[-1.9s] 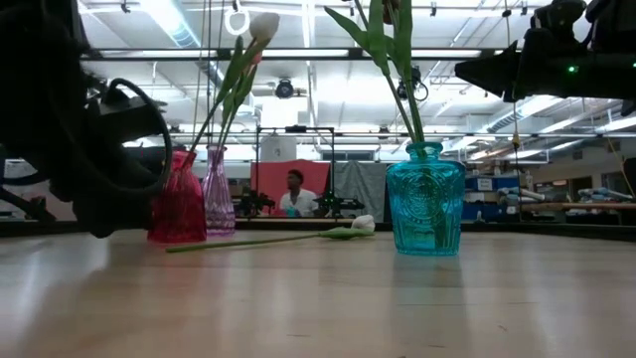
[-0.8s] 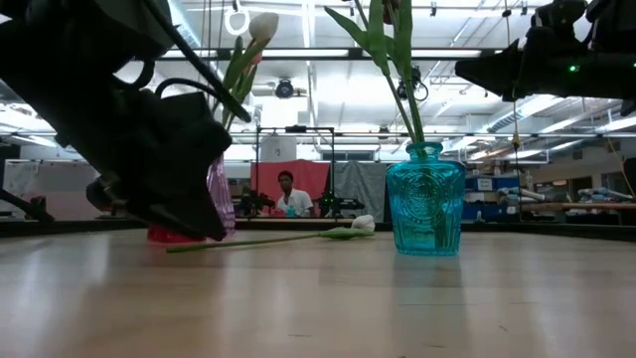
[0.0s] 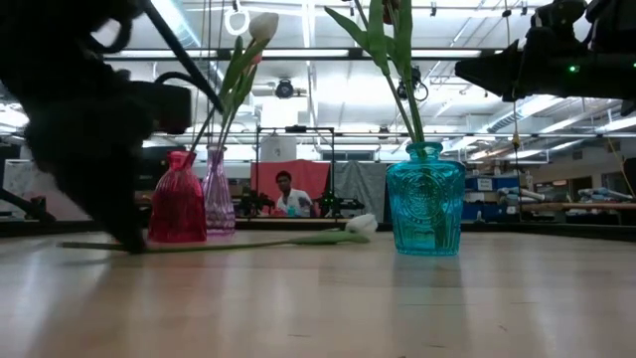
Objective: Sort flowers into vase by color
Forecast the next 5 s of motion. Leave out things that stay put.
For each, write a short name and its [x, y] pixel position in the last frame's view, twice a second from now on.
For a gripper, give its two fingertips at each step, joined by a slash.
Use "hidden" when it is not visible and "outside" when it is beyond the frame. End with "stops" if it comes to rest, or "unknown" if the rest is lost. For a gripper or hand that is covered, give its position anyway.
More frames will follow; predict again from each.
white tulip with green stem: [243, 244] [219, 246] [199, 248] [199, 248] [199, 249] [200, 249] [200, 249] [204, 192] [193, 63] [160, 3] [146, 2]
robot's left gripper: [130, 258]/[130, 258] outside [3, 213]/outside [195, 224]/[202, 223] [195, 247]/[200, 247] [190, 233]/[194, 230] [209, 244]/[215, 242] [206, 252]/[207, 252] [221, 0]/[221, 0] outside outside
robot's right gripper: [455, 67]/[455, 72] [455, 66]/[455, 71] [455, 66]/[455, 71] [455, 66]/[455, 71] [455, 66]/[455, 71] [455, 66]/[455, 71] [455, 66]/[455, 71] [455, 66]/[455, 71] [455, 67]/[455, 72] [459, 57]/[454, 64] [451, 84]/[452, 94]

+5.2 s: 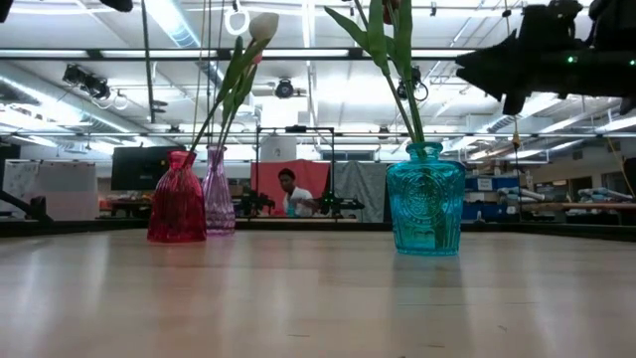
white tulip with green stem: [142, 0] [167, 3] [179, 33] [182, 72] [182, 97] [185, 93] stops
robot's left gripper: outside outside [177, 26]/[177, 26] [184, 73]/[184, 73] [185, 115]/[180, 108] [177, 120]/[169, 113] [161, 101]/[152, 92] [162, 107]/[153, 99] [166, 113]/[160, 108] [167, 107]/[162, 100] [169, 92]/[164, 83]
robot's right gripper: [455, 63]/[456, 74] [449, 71]/[450, 83] [443, 81]/[445, 93] [443, 83]/[444, 95] [444, 73]/[446, 86] [452, 79]/[454, 90] [472, 77]/[473, 89] [495, 56]/[494, 68] [495, 59]/[495, 72] [485, 93]/[485, 103] [484, 92]/[485, 103]

